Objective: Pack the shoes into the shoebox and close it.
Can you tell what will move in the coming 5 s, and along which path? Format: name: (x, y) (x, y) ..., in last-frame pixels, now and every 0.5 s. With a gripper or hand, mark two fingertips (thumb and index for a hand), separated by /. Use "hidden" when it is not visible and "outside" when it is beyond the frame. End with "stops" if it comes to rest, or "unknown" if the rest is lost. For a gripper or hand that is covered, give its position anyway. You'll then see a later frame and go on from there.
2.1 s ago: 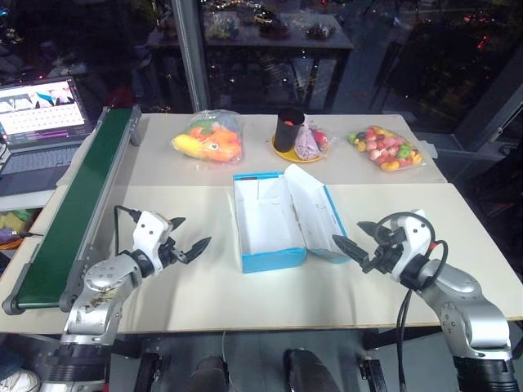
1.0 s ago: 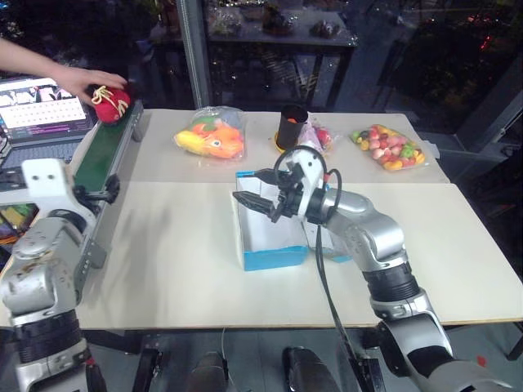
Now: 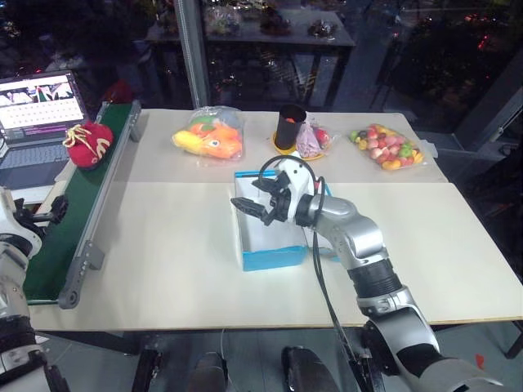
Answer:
red shoe with yellow laces: (89, 145) (74, 174) (65, 197) (145, 123) (246, 71) (289, 74) (293, 113) (283, 180) (284, 212) (296, 222) hidden
blue shoebox with hinged lid: (286, 216) (286, 216) (288, 216) (292, 216) (289, 215) (286, 215) (286, 215) (286, 215) (291, 215) (301, 214) (304, 210)
left gripper: (64, 197)/(21, 198) (72, 205)/(32, 203) (81, 211)/(43, 203) (154, 142)/(121, 133) (245, 95)/(216, 85) (282, 95)/(252, 83) (264, 110)/(232, 98) (230, 169)/(204, 151) (236, 237)/(219, 204) (238, 252)/(221, 219) (236, 250)/(218, 217)
right gripper: (230, 200)/(252, 183) (236, 203)/(257, 186) (242, 204)/(264, 187) (274, 116)/(280, 123) (307, 52)/(299, 78) (316, 62)/(313, 80) (307, 106)/(312, 109) (289, 168)/(296, 161) (285, 200)/(293, 189) (295, 214)/(300, 203) (295, 207)/(290, 189)

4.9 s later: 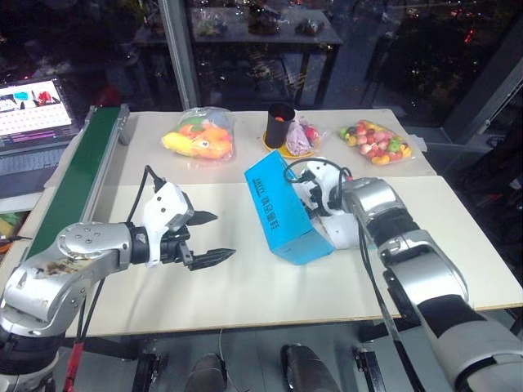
red shoe with yellow laces: hidden hidden hidden hidden (93, 97) (96, 116) (91, 133) (78, 158) (71, 176) (94, 164) (169, 122)
blue shoebox with hinged lid: (304, 211) (304, 206) (272, 218) (263, 224) (263, 224) (264, 224) (265, 224) (265, 224) (266, 224) (271, 223) (271, 223)
left gripper: (236, 251)/(218, 217) (235, 247)/(217, 215) (236, 248)/(218, 216) (239, 250)/(221, 217) (193, 206)/(164, 185) (136, 192)/(100, 187) (83, 187)/(43, 194) (80, 190)/(42, 194) (83, 188)/(50, 186) (98, 171)/(73, 166) (169, 128)/(142, 123)
right gripper: (296, 214)/(293, 196) (293, 179)/(282, 159) (238, 222)/(235, 204) (236, 194)/(228, 176) (265, 161)/(280, 146) (242, 177)/(260, 156) (213, 205)/(229, 178) (226, 206)/(243, 181) (234, 205)/(252, 182) (237, 200)/(256, 179) (244, 145)/(261, 138)
human hand: outside (1, 88)/(5, 83) outside outside (75, 85)/(108, 96) outside outside outside outside outside outside

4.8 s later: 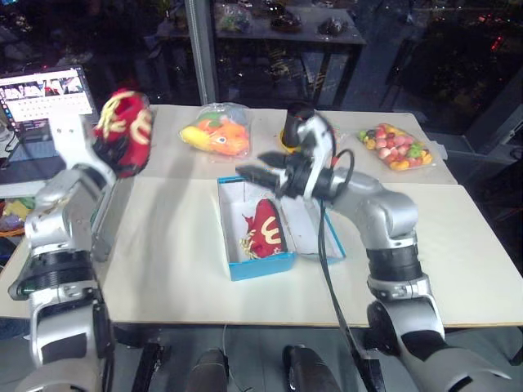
red shoe with yellow laces: (264, 230) (256, 230) (255, 230) (255, 230) (255, 230) (255, 230) (261, 234) (267, 236) (300, 231) (322, 230) (333, 238)
red shoe with yellow laces: (124, 133) (236, 105) (275, 97) (282, 102) (266, 153) (245, 216) (243, 229) (248, 235) (285, 229) (308, 229) (319, 240)
blue shoebox with hinged lid: (274, 223) (266, 224) (265, 224) (265, 224) (265, 224) (265, 224) (270, 226) (277, 229) (298, 222) (314, 220) (323, 227)
left gripper: (125, 139)/(98, 135) (235, 112)/(209, 104) (272, 104)/(247, 97) (268, 112)/(238, 105) (240, 144)/(209, 131) (207, 181)/(177, 162) (204, 181)/(172, 163) (205, 185)/(173, 167) (207, 185)/(175, 168) (209, 184)/(177, 167) (211, 183)/(179, 166)
right gripper: (235, 169)/(257, 156) (258, 109)/(268, 112) (275, 98)/(281, 103) (284, 105)/(291, 107) (269, 153)/(277, 151) (248, 210)/(257, 204) (246, 228)/(255, 221) (254, 234)/(257, 220) (284, 224)/(289, 214) (306, 224)/(310, 213) (319, 236)/(322, 223)

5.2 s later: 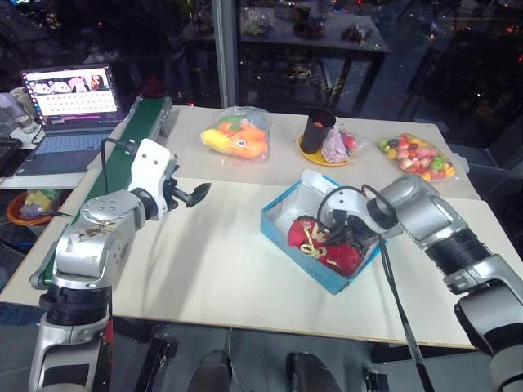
red shoe with yellow laces: (337, 243) (344, 229) (350, 230) (346, 227) (342, 223) (338, 219) (330, 222) (320, 225) (329, 220) (337, 225) (337, 225)
red shoe with yellow laces: (324, 246) (334, 230) (341, 231) (338, 228) (333, 223) (329, 219) (321, 223) (310, 226) (321, 216) (326, 227) (325, 226)
blue shoebox with hinged lid: (326, 232) (330, 220) (337, 223) (335, 221) (331, 217) (328, 213) (319, 215) (308, 216) (316, 216) (324, 218) (323, 217)
left gripper: (211, 183)/(179, 166) (214, 184)/(182, 167) (215, 185)/(184, 168) (216, 185)/(186, 168) (218, 185)/(188, 167) (221, 185)/(191, 167) (219, 183)/(189, 165) (217, 181)/(187, 163) (221, 180)/(192, 163) (224, 180)/(195, 163) (228, 183)/(200, 164)
right gripper: (324, 242)/(326, 229) (330, 232)/(329, 217) (339, 233)/(336, 215) (335, 224)/(336, 207) (329, 210)/(335, 196) (323, 197)/(335, 185) (317, 215)/(318, 201) (312, 234)/(301, 219) (321, 216)/(301, 202) (342, 240)/(325, 226) (343, 226)/(334, 210)

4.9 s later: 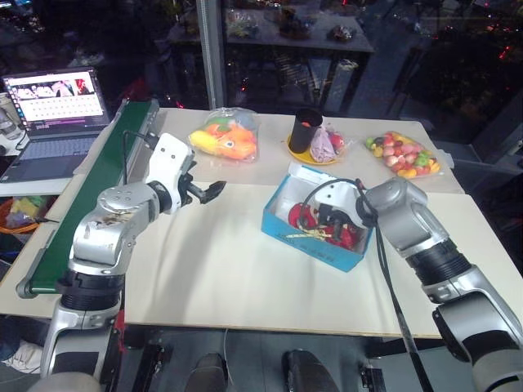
red shoe with yellow laces: (335, 225) (343, 225) (335, 220) (335, 220) (311, 221) (282, 227) (278, 226) (281, 222) hidden hidden hidden
red shoe with yellow laces: (323, 227) (332, 224) (324, 220) (324, 220) (299, 220) (267, 223) (262, 222) (265, 219) hidden hidden hidden
blue shoebox with hinged lid: (321, 217) (333, 216) (324, 213) (324, 213) (300, 213) (284, 217) (278, 214) (274, 207) (269, 216) stops
left gripper: (226, 181)/(197, 163) (236, 191)/(211, 169) (261, 194)/(240, 168) (253, 199)/(235, 171) (253, 204)/(235, 174) (255, 207)/(239, 176) (246, 210)/(230, 179) (231, 215)/(214, 184) (222, 219)/(205, 189) (221, 223)/(202, 193) (219, 227)/(198, 198)
right gripper: (337, 239)/(320, 225) (370, 175)/(388, 150) (402, 228)/(401, 212) (372, 208)/(380, 198) (337, 226)/(347, 212) (322, 236)/(335, 225) (317, 218)/(329, 209) (313, 192)/(325, 186) (293, 198)/(303, 190) (281, 214)/(281, 201) (268, 230)/(259, 212)

